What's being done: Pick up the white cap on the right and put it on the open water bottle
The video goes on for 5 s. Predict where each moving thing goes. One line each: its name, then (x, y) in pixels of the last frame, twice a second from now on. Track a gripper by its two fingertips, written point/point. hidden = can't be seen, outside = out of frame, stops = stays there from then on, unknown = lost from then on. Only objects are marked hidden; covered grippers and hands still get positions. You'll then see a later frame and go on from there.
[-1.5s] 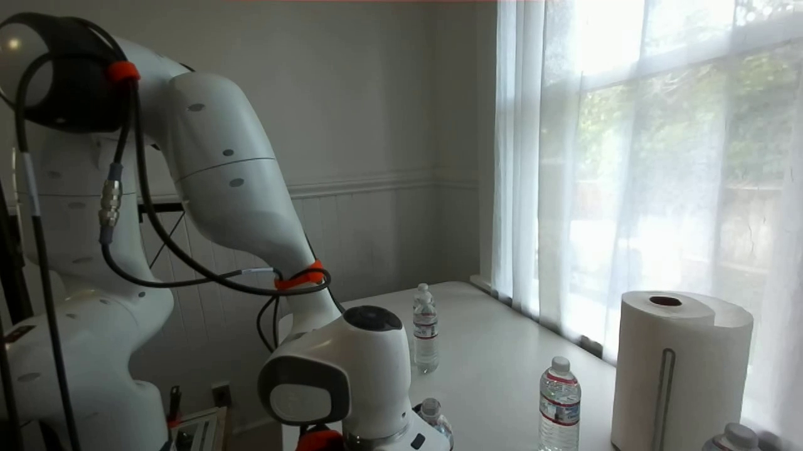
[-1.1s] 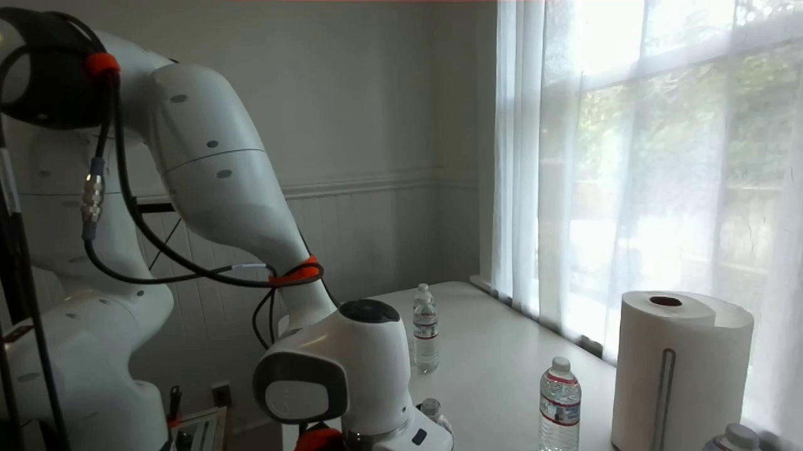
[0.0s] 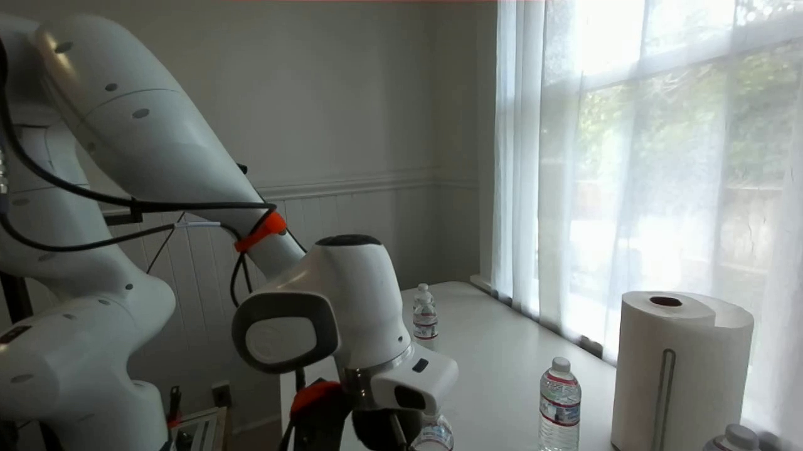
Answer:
gripper: outside outside (420, 447)/(414, 438) (428, 412)/(419, 405) (429, 396)/(420, 390) (428, 405)/(418, 397) (438, 405)/(426, 397) stops

